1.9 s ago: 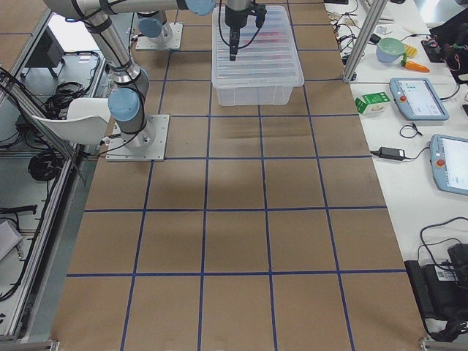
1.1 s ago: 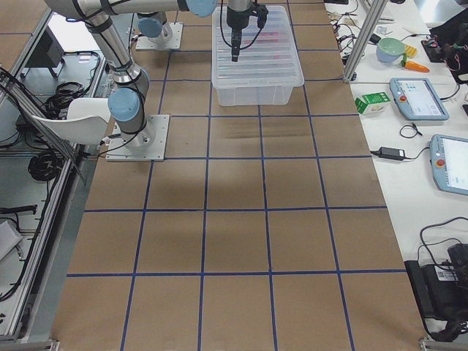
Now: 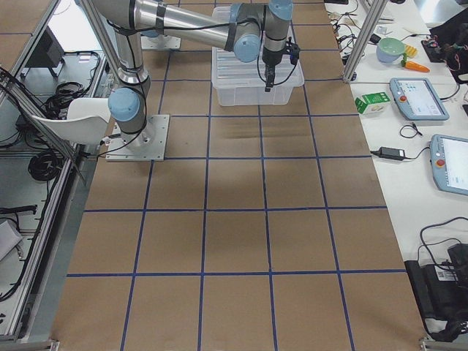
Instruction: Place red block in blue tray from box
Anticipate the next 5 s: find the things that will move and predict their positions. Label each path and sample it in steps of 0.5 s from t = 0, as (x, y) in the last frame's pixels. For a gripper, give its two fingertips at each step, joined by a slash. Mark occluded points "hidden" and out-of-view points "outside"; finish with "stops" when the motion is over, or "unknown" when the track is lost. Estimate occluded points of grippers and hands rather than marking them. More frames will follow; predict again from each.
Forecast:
clear plastic box lid: (254, 45) (254, 45) (254, 46) (254, 48) (255, 53) (255, 58) (255, 61) (256, 65) (256, 68) stops
robot's right gripper: (267, 76)/(267, 91) (267, 82)/(267, 97) (267, 84)/(268, 99) (269, 88)/(270, 103) (270, 93)/(272, 109) (271, 100)/(273, 117) (271, 106)/(273, 123) (272, 109)/(273, 127) stops

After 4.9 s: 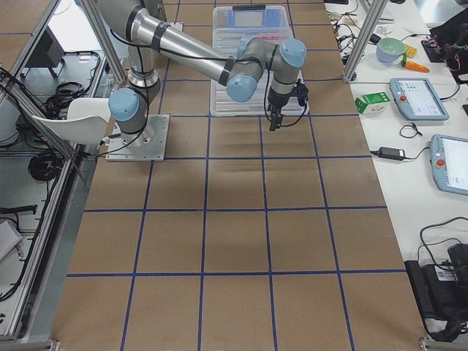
robot's left gripper: outside outside outside (255, 3)/(242, 9) (251, 17)/(238, 21) (249, 25)/(234, 27) (250, 30)/(236, 32) (249, 34)/(235, 36) (250, 38)/(236, 39) (251, 40)/(237, 41) (253, 41)/(239, 43)
robot's right gripper: (270, 113)/(272, 130) (270, 109)/(272, 126) (262, 94)/(263, 112) (249, 71)/(248, 88) (242, 58)/(241, 74) (236, 53)/(234, 69) (235, 51)/(232, 66) (232, 49)/(229, 63) (235, 49)/(232, 63) (239, 51)/(237, 65) (239, 51)/(236, 66)

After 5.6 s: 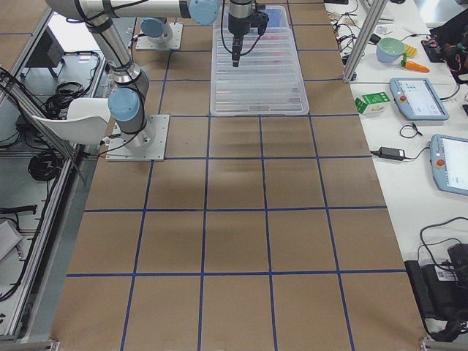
clear plastic box lid: (256, 69) (256, 69) (256, 69) (256, 69) (256, 69) (256, 69) (256, 69) (256, 69) (256, 69) (256, 66) (256, 59)
robot's left gripper: (254, 43)/(242, 45) (252, 45)/(246, 46) (252, 42)/(247, 43) (254, 30)/(248, 32) (256, 7)/(251, 9) outside outside outside/(246, 1) (250, 8)/(248, 10) (251, 14)/(250, 16) (253, 14)/(253, 17)
robot's right gripper: (239, 52)/(236, 66) (238, 52)/(236, 66) (239, 52)/(236, 67) (241, 54)/(238, 68) (244, 70)/(243, 86) (245, 93)/(245, 111) (255, 113)/(257, 133) (254, 119)/(256, 138) (253, 120)/(255, 139) (254, 116)/(256, 135) (255, 108)/(256, 126)

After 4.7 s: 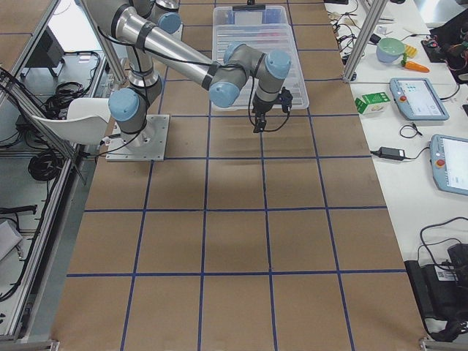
clear plastic box lid: (256, 64) (255, 55) (255, 51) (254, 48) stops
robot's left gripper: (252, 15)/(252, 17) (255, 10)/(254, 14) outside/(255, 1) outside outside stops
robot's right gripper: (255, 113)/(256, 132) (256, 103)/(256, 120) (257, 93)/(256, 109) (258, 90)/(257, 106) (262, 86)/(261, 103) (262, 66)/(260, 83) (245, 52)/(242, 67) (241, 49)/(238, 63) stops

